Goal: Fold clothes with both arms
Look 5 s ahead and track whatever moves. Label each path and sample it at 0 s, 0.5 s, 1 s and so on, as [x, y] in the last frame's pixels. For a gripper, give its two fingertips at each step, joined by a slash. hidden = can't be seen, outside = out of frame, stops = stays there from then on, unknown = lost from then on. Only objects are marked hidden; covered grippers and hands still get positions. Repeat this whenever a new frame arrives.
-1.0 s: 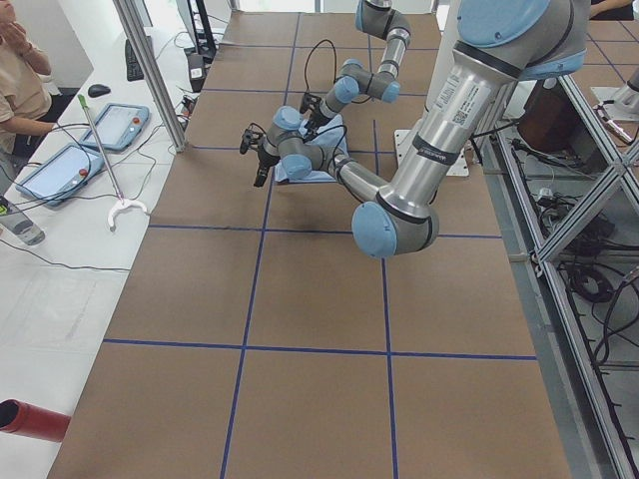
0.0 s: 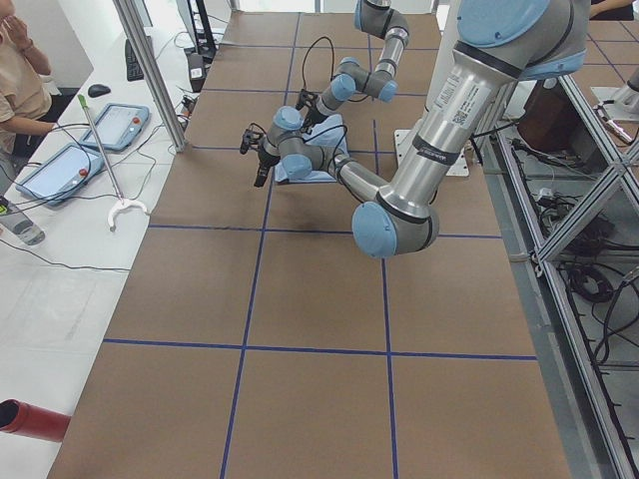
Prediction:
robot's left gripper: [257, 186]/[262, 167] [257, 186]/[262, 167] [257, 185]/[262, 167] [257, 186]/[262, 167] [257, 185]/[262, 166] [257, 185]/[262, 166] [257, 184]/[262, 165] [259, 181]/[264, 162] [269, 181]/[278, 162] [252, 216]/[271, 198] [260, 287]/[279, 261]
robot's right gripper: [301, 134]/[301, 134] [287, 124]/[287, 124] [281, 128]/[282, 126] [283, 132]/[285, 119] [294, 138]/[296, 122] [291, 137]/[293, 120] [275, 125]/[278, 107] [263, 111]/[266, 97] [272, 69]/[272, 57] [287, 25]/[285, 15] [310, 8]/outside

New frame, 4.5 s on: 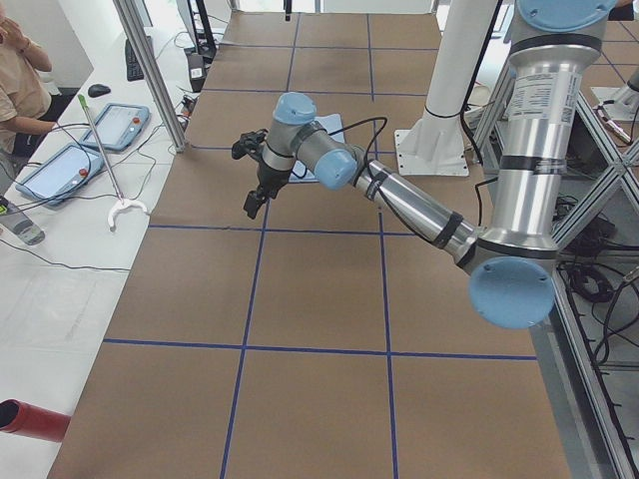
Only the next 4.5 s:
robot's left gripper: [251, 218]/[271, 200] [261, 290]/[279, 263] [279, 330]/[295, 299] [287, 339]/[302, 306] [293, 344]/[307, 310] stops
robot's right gripper: [288, 23]/[286, 13] [311, 8]/outside [322, 9]/outside [324, 9]/[325, 0] stops

